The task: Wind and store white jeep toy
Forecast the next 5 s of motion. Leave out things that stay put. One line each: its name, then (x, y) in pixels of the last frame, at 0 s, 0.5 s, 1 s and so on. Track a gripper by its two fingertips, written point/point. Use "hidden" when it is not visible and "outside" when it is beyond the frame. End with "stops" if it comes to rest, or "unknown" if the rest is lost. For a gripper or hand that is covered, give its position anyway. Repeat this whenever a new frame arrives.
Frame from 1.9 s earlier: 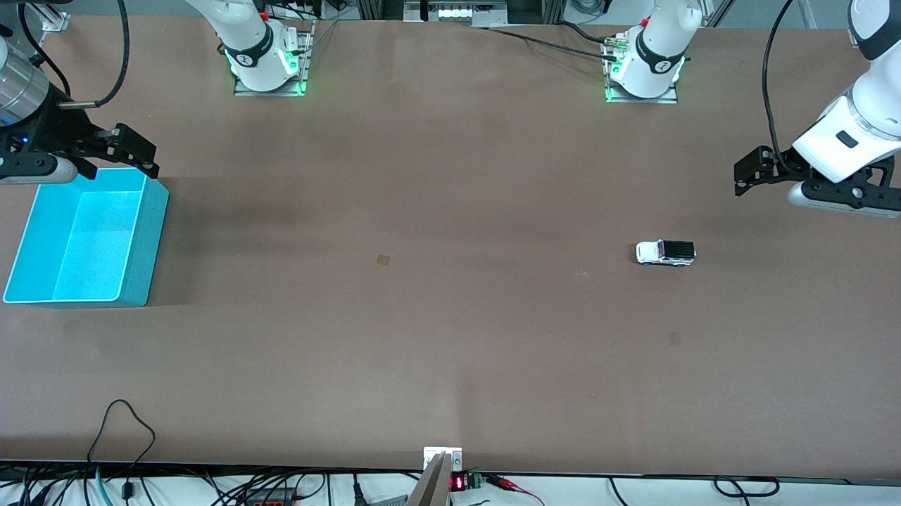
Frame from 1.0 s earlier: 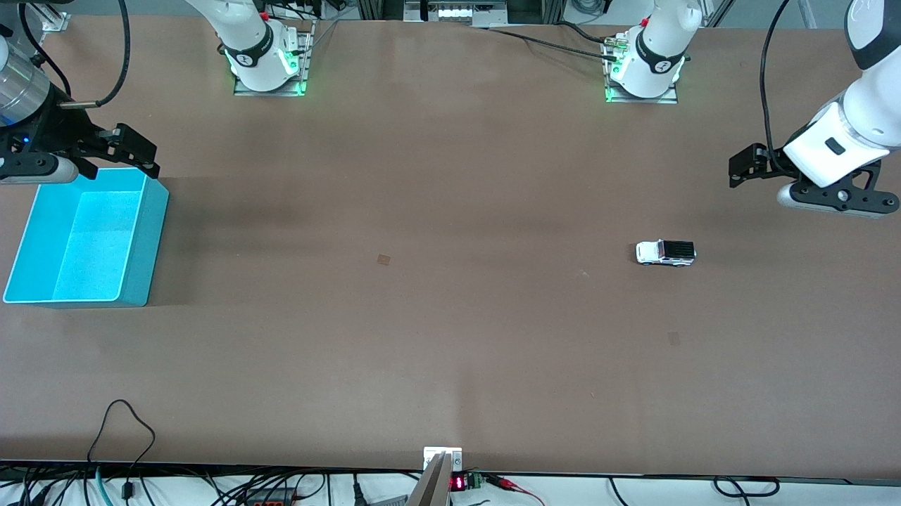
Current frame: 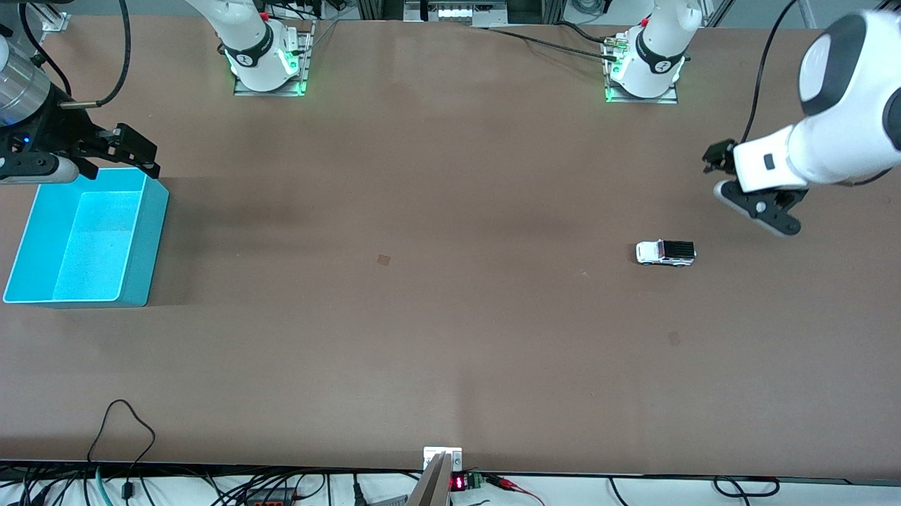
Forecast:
white jeep toy: (666, 253) (666, 253) (666, 253) (666, 253) (665, 252) (665, 252) (669, 252) (702, 253) (724, 253) stops
robot's left gripper: (709, 169)/(751, 195) (684, 214)/(713, 246) (673, 230)/(687, 265) (669, 231)/(679, 265) (667, 238)/(673, 259) (667, 240)/(672, 258) (671, 241)/(675, 258) (706, 243)/(710, 261) (728, 243)/(733, 261) (740, 244)/(744, 261) (730, 237)/(736, 267)

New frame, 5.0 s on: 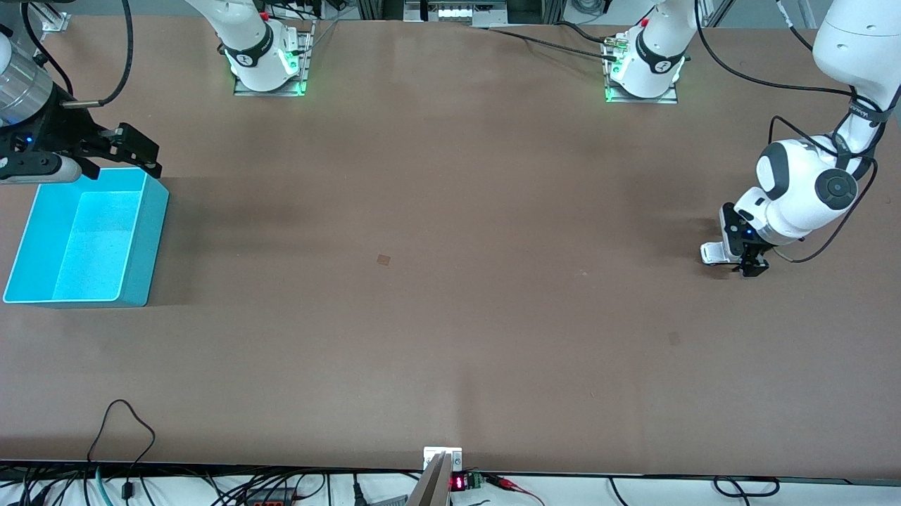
white jeep toy: (731, 253) (708, 253) (657, 254) (595, 255) (524, 257) (456, 258) (389, 258) (331, 259) (313, 259) stops
robot's left gripper: (731, 236)/(737, 268) (751, 235)/(757, 271) (769, 226)/(783, 266) (742, 223)/(774, 258) (714, 219)/(761, 237) (776, 218)/(833, 218) (773, 202)/(829, 202) (773, 192)/(829, 194) (773, 178)/(829, 179) stops
robot's right gripper: (100, 174)/(156, 173) (100, 174)/(157, 173) (100, 174)/(157, 173) (100, 174)/(157, 173) (100, 174)/(157, 173) (100, 174)/(157, 173) (100, 174)/(156, 173) (100, 174)/(156, 173) (100, 174)/(157, 173) (119, 182)/(173, 179) (194, 214)/(240, 193)

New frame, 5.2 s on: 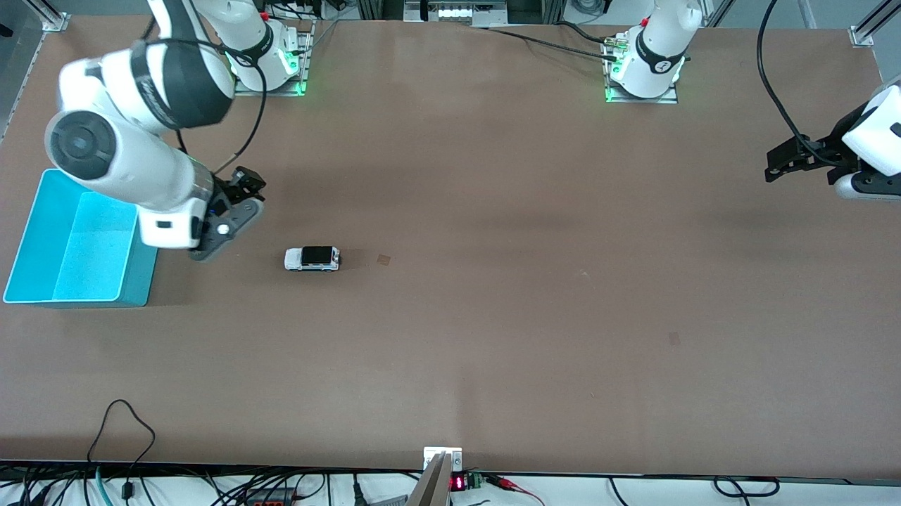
white jeep toy: (313, 259) (313, 259) (313, 259) (313, 259) (311, 261) (309, 267) (269, 272) (201, 260) (129, 243) (92, 231) (89, 224)
robot's right gripper: (220, 229)/(257, 198) (274, 255)/(293, 217) (302, 266)/(314, 231) (304, 276)/(315, 243) (304, 277)/(315, 247) (307, 274)/(314, 257) (264, 280)/(277, 263) (184, 267)/(204, 254) (110, 250)/(133, 243) (67, 235)/(90, 234) (74, 225)/(94, 226)

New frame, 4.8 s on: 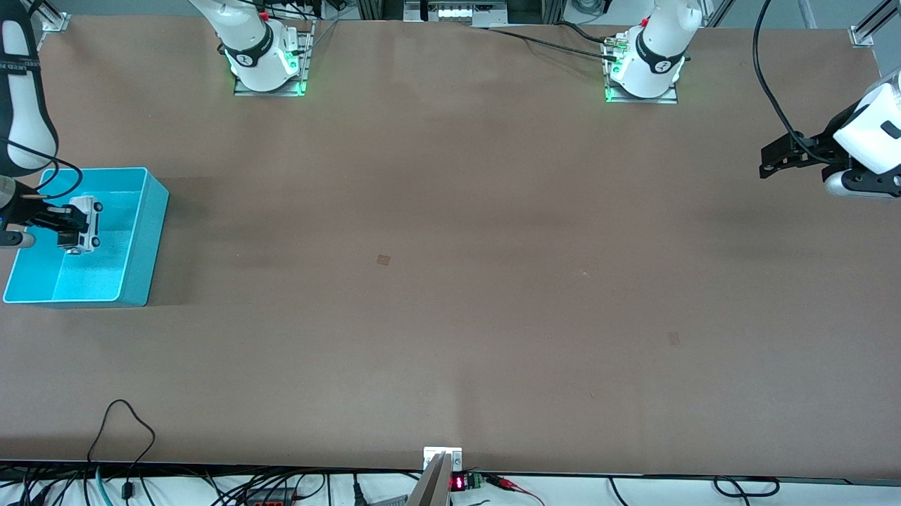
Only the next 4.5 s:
white jeep toy: (82, 225) (103, 224) (107, 226) stops
robot's right gripper: (63, 228)/(84, 228) (86, 227)/(106, 227) (90, 229)/(111, 230) (54, 231)/(97, 229) (61, 233)/(110, 223) (78, 226)/(128, 219) (100, 198)/(153, 193) (79, 173)/(137, 167) (74, 159)/(132, 153) (76, 160)/(133, 153)

